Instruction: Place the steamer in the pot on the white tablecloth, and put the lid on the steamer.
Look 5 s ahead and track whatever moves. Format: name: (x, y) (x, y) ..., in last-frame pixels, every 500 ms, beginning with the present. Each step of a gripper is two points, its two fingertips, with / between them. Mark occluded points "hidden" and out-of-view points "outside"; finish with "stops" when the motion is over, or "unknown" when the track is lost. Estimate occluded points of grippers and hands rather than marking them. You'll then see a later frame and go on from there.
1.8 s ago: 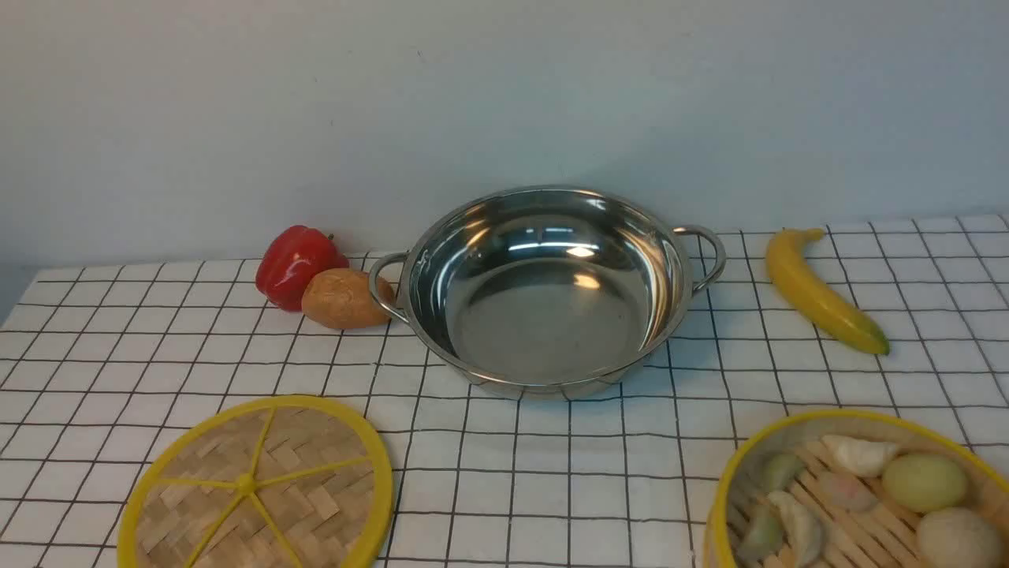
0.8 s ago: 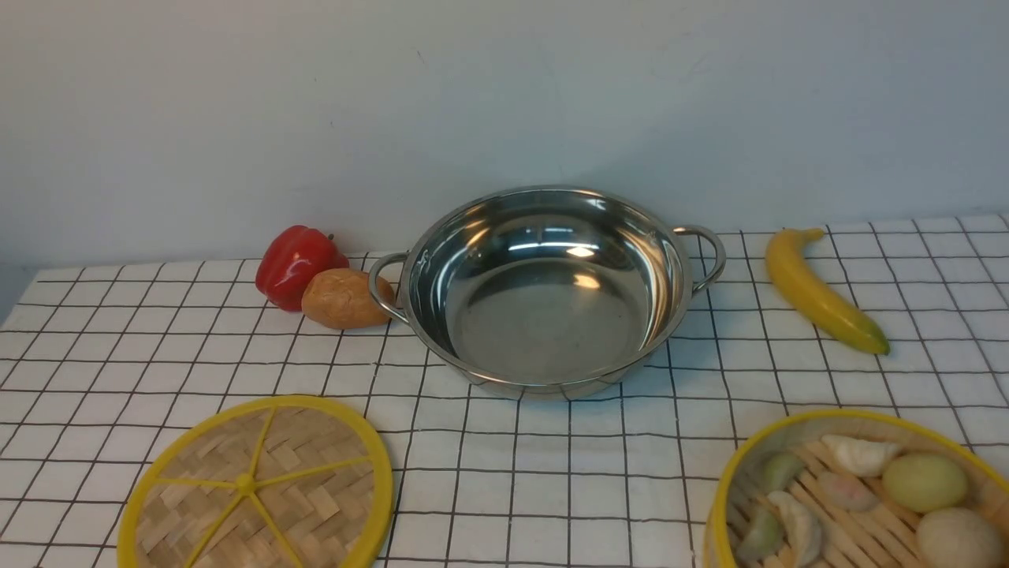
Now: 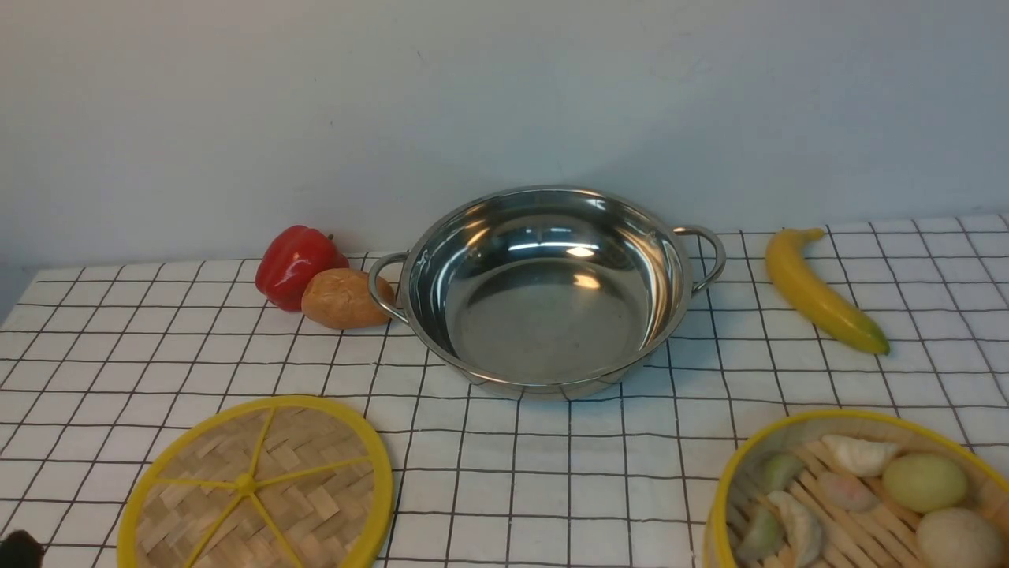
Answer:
robot's left gripper: outside/(28, 552) outside (122, 468)/(154, 479) (193, 400)/(217, 410) (92, 281)/(96, 282) (79, 243)/(86, 245) (63, 201)/(97, 209) (61, 199)/(99, 209) (60, 199)/(100, 209) (36, 226)/(74, 236) outside
robot's right gripper: outside outside outside outside outside outside outside outside outside outside/(936, 542) outside

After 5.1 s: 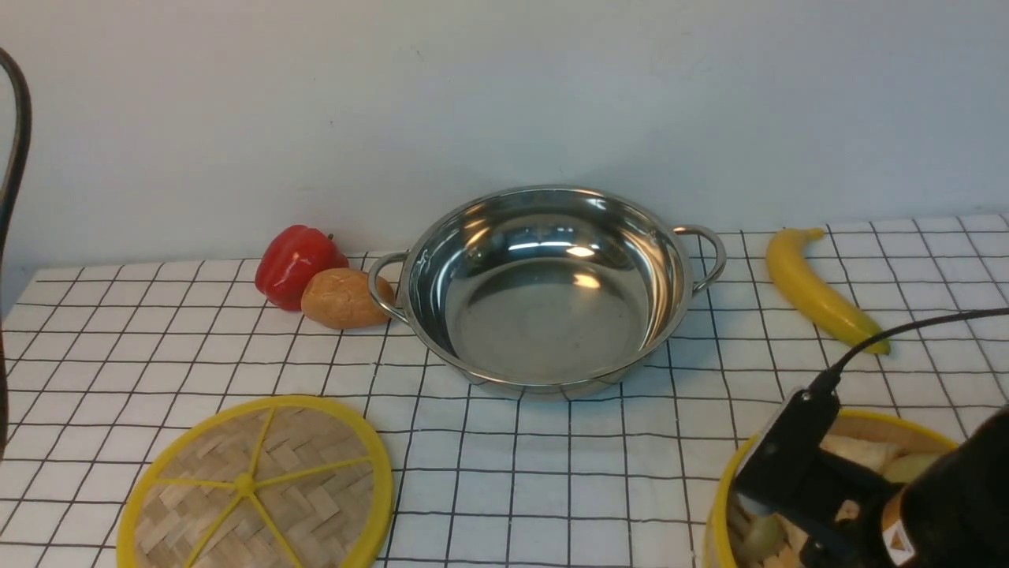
bamboo steamer basket with food: (870, 522) (868, 521) (865, 518) (861, 515) (752, 338) (605, 235) (559, 262) (552, 269) (558, 282) (550, 289) (544, 293)
robot's right gripper: outside outside outside outside (736, 449)/(739, 435) (603, 313)/(602, 301) (577, 347)/(576, 337) (566, 355)/(565, 346) (565, 371)/(564, 359) (577, 363)/(570, 310) (543, 325)/(544, 267)

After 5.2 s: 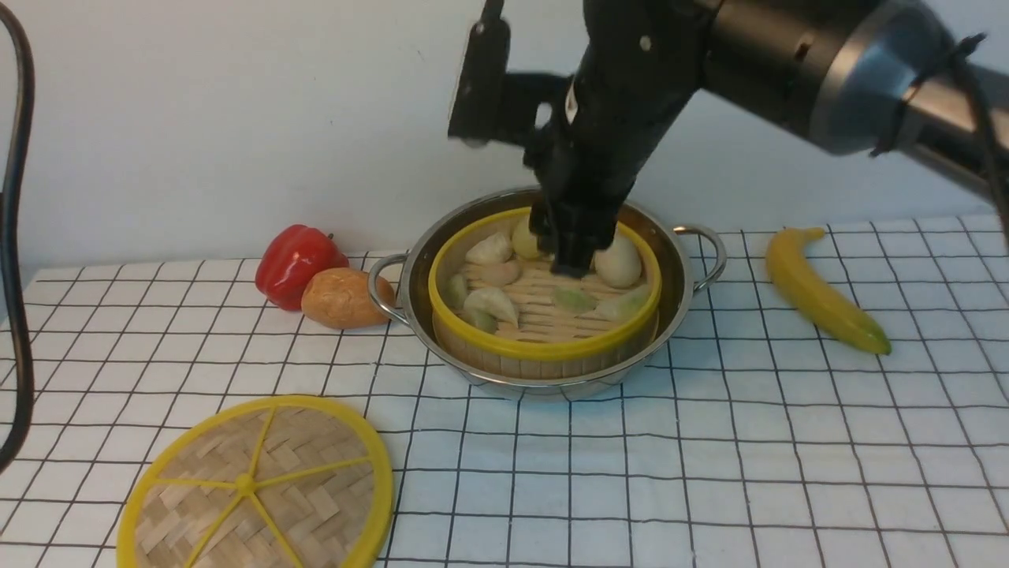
robot's left gripper: outside outside outside outside outside outside outside outside outside outside/(36, 204) (171, 390)/(198, 395)
robot's right gripper: (552, 244)/(564, 194) outside outside outside outside outside outside outside stops

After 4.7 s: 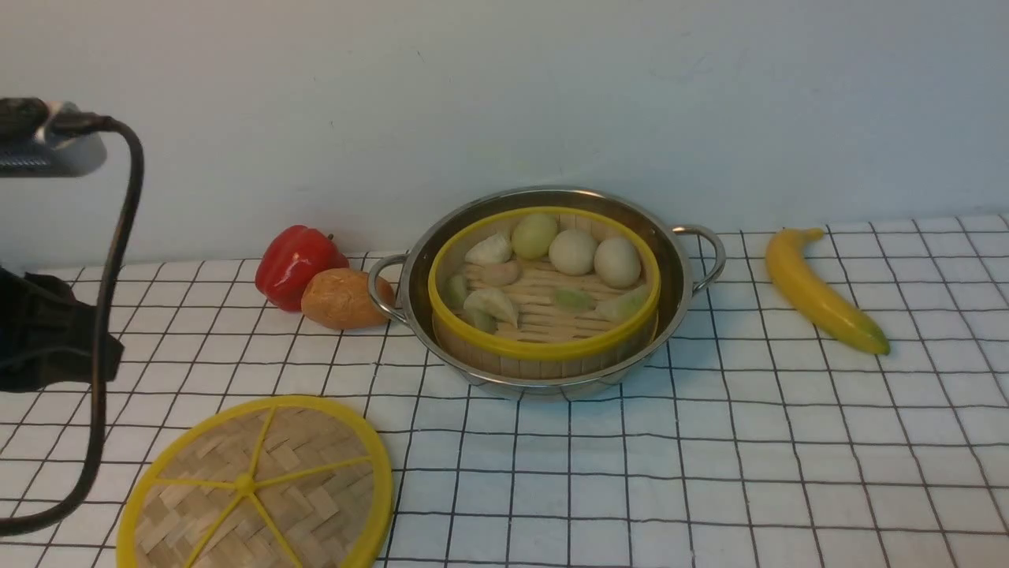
yellow-rimmed woven steamer lid: (255, 499) (255, 499) (255, 499) (255, 499) (255, 499) (255, 499) (311, 428) (404, 311) (493, 219) (528, 234) (535, 240)
robot's left gripper: (68, 356)/(105, 359) (198, 443)/(222, 448) (214, 469)/(239, 475) (225, 450)/(255, 460) (230, 472)/(262, 480) (236, 479)/(268, 486) (234, 496)/(248, 499) (222, 232)/(234, 239) (483, 193)/(483, 206) (514, 211)/(513, 223) (528, 205)/(527, 217)

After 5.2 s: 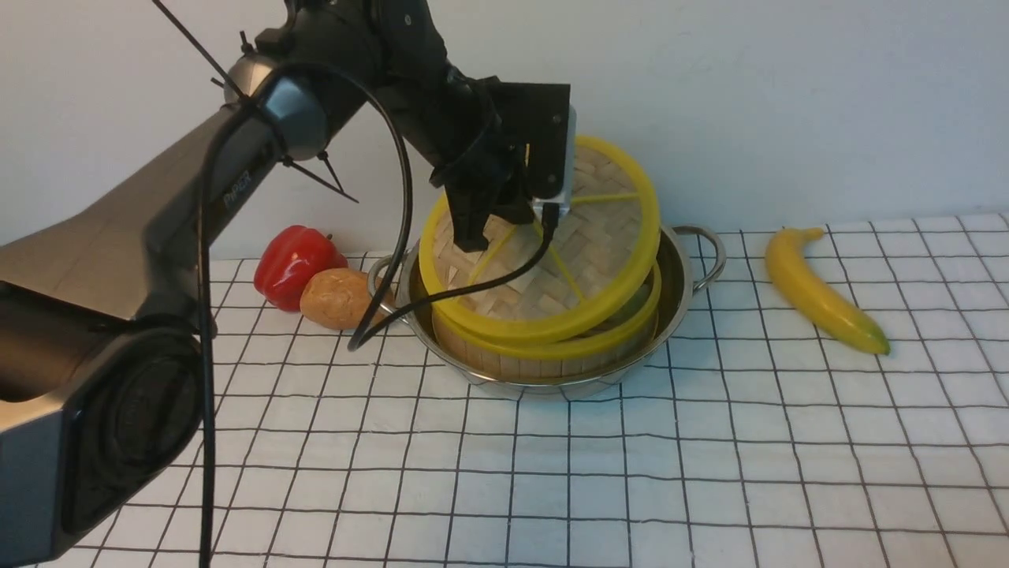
yellow-rimmed woven steamer lid: (539, 240) (547, 273) stops
robot's left gripper: (530, 206)/(529, 218) (547, 230)/(546, 242) (551, 234)/(550, 246) (551, 208)/(548, 262) (446, 9)/(499, 56) outside (197, 107)/(218, 112) (16, 510)/(45, 511) outside stops

